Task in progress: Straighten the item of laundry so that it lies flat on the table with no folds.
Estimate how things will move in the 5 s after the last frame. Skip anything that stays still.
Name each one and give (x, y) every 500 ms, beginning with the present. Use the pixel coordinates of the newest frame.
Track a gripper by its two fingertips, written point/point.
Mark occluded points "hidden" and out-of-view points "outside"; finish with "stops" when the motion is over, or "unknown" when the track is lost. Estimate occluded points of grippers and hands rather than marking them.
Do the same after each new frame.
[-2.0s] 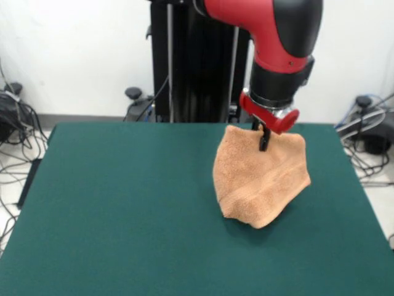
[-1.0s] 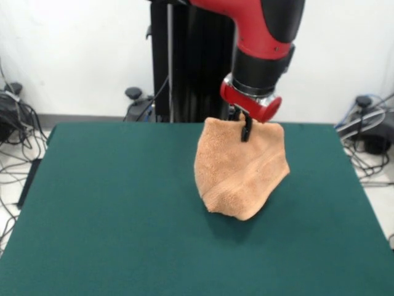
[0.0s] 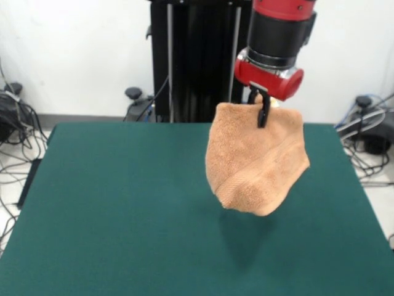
orange towel: (254, 155) (251, 157) (243, 173) (234, 182) (212, 184) (207, 186) (210, 186) stops
gripper: (257, 125)/(253, 123) (254, 125)/(251, 124) (249, 140)/(246, 138) (244, 149)/(240, 147) (218, 155)/(215, 154) (211, 162)/(209, 160) (218, 164)/(216, 163) (223, 166)/(213, 161) (235, 168)/(219, 159) (248, 151)/(230, 143) (265, 129)/(245, 120)

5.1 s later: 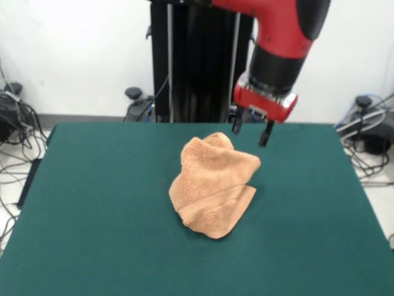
orange towel: (212, 186) (212, 186) (212, 186) (212, 186) (212, 186) (212, 186) (212, 186) (212, 186) (212, 186) (209, 186) (204, 186)
gripper: (255, 159)/(235, 150) (233, 200)/(214, 191) (239, 217)/(220, 208) (258, 239)/(238, 231) (267, 233)/(247, 225) (260, 231)/(240, 223) (242, 236)/(221, 228) (232, 233)/(211, 224) (219, 222)/(200, 213) (190, 225)/(173, 215) (189, 226)/(174, 214)

